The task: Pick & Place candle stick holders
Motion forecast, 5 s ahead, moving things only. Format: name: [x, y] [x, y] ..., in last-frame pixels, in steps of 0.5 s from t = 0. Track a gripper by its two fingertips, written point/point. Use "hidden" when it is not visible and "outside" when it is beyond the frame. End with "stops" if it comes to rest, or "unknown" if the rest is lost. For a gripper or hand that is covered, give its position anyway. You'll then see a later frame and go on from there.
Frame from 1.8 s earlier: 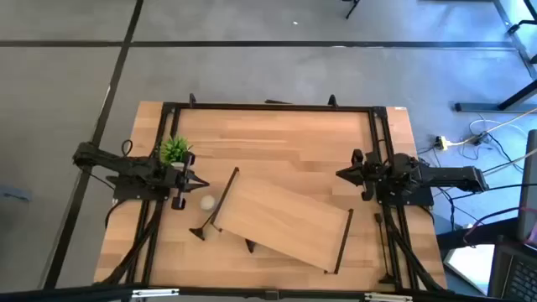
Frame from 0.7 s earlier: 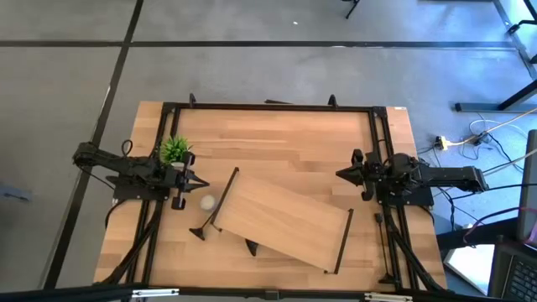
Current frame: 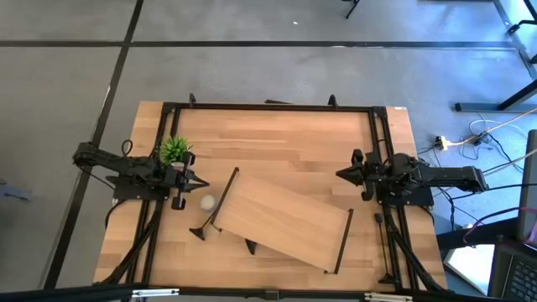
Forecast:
robot's left gripper: [210, 185]/[210, 186] [210, 185]/[210, 186] [210, 185]/[210, 186] [210, 185]/[210, 186] [211, 175]/[211, 176] [205, 168]/[204, 168] [204, 155]/[203, 155] [195, 181]/[195, 181] [205, 179]/[205, 179] [206, 169]/[206, 170] [207, 166]/[207, 166]
robot's right gripper: [336, 173]/[336, 173] [336, 173]/[336, 173] [336, 174]/[336, 173] [336, 173]/[336, 173] [336, 174]/[336, 173] [336, 173]/[336, 173] [336, 174]/[336, 173] [336, 173]/[336, 173] [336, 173]/[336, 173] [337, 172]/[337, 172] [357, 148]/[357, 148]

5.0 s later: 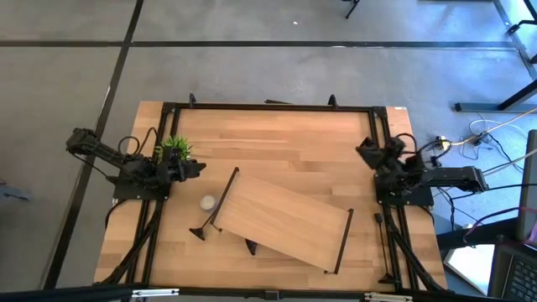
wooden shelf with black metal frame: [282, 221] [282, 221] [282, 221] [282, 221] [282, 221] [282, 221] [282, 221] [282, 220] [281, 219] [276, 216] [272, 213]
robot's left gripper: [207, 166]/[207, 166] [208, 167]/[208, 167] [209, 168]/[209, 168] [210, 169]/[210, 169] [211, 171]/[211, 171] [211, 171]/[211, 172] [212, 174]/[212, 174] [212, 174]/[212, 174] [212, 174]/[212, 174] [212, 174]/[212, 174] [209, 188]/[209, 188]
robot's right gripper: [357, 148]/[357, 148] [381, 138]/[381, 138] [360, 137]/[352, 132] [302, 201]/[297, 196] [311, 251]/[309, 244] [336, 270]/[340, 268] [349, 251]/[356, 252] [342, 241]/[349, 241] [338, 236]/[345, 236] [334, 222]/[338, 222] [331, 214]/[335, 214]

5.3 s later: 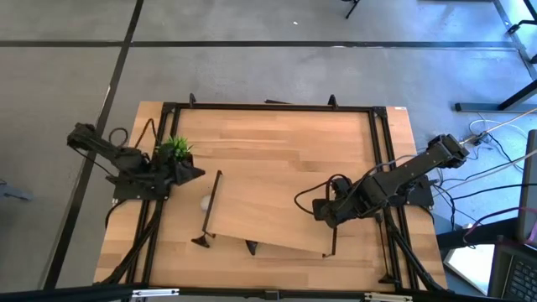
wooden shelf with black metal frame: [272, 212] [272, 212] [273, 212] [273, 212] [273, 212] [272, 209] [272, 205] [272, 200] [273, 191] [274, 181] [274, 177]
robot's left gripper: [206, 174]/[206, 174] [214, 200]/[214, 203] [207, 193]/[213, 199] [215, 192]/[220, 199] [210, 190]/[216, 196] [211, 190]/[217, 196] [214, 194]/[219, 200] [215, 189]/[218, 192] [217, 182]/[220, 185] [217, 174]/[221, 177] [219, 171]/[223, 173]
robot's right gripper: [331, 215]/[336, 214] [332, 215]/[336, 214] [332, 214]/[337, 214] [332, 213]/[336, 212] [332, 212]/[337, 212] [333, 212]/[337, 212] [333, 212]/[337, 212] [330, 202]/[334, 201] [331, 188]/[335, 188] [329, 173]/[333, 172] [329, 160]/[333, 159]

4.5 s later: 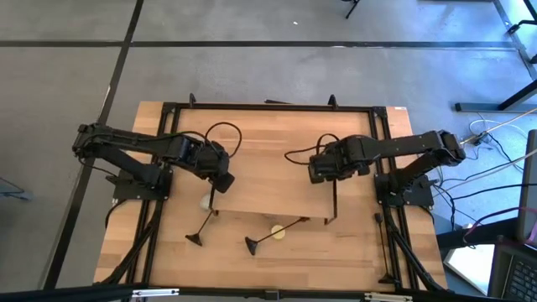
robot's left gripper: [217, 174]/[221, 177] [219, 171]/[223, 173] [218, 166]/[222, 168] [216, 163]/[222, 168] [212, 156]/[221, 164] [200, 153]/[209, 160] [207, 164]/[209, 173] [210, 198]/[205, 208] [214, 216]/[213, 226] [221, 222]/[221, 223] [226, 206]/[226, 206]
robot's right gripper: [329, 173]/[333, 172] [329, 160]/[333, 159] [328, 155]/[332, 155] [324, 157]/[332, 156] [322, 159]/[337, 156] [329, 143]/[345, 141] [301, 140]/[313, 133] [295, 186]/[302, 174] [309, 233]/[319, 220] [305, 241]/[308, 237] [308, 218]/[308, 218]

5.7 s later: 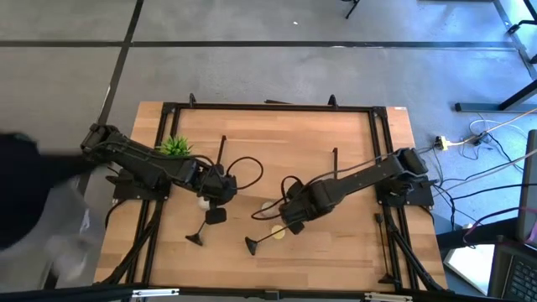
robot's left gripper: [227, 200]/[227, 200] [228, 198]/[228, 198] [228, 191]/[228, 191] [227, 197]/[227, 197] [239, 196]/[239, 196] [234, 212]/[233, 212] [266, 254]/[266, 254] [271, 248]/[271, 248] [267, 233]/[267, 233] [262, 238]/[262, 239] [269, 225]/[266, 232]
robot's right gripper: [306, 210]/[306, 210] [316, 198]/[316, 198] [315, 197]/[315, 197] [322, 192]/[322, 192] [303, 194]/[303, 194] [308, 226]/[308, 226] [350, 275]/[350, 275] [373, 283]/[373, 282] [373, 279]/[373, 279] [370, 278]/[370, 277] [362, 273]/[363, 272]

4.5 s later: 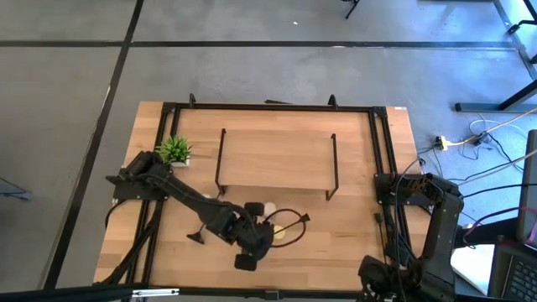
robot's left gripper: [262, 238]/[262, 239] [269, 225]/[266, 232] [271, 218]/[268, 226] [271, 214]/[268, 221] [269, 217]/[268, 223] [269, 216]/[268, 221] [269, 217]/[267, 221] [268, 217]/[267, 221] [267, 222]/[267, 222] [267, 242]/[267, 242] [264, 198]/[264, 198]
robot's right gripper: [370, 278]/[370, 277] [362, 273]/[363, 272] [357, 269]/[357, 269] [353, 266]/[353, 265] [353, 266]/[353, 266] [353, 266]/[353, 265] [353, 266]/[353, 265] [353, 266]/[353, 266] [353, 266]/[353, 266] [353, 266]/[353, 265] [348, 262]/[348, 262]

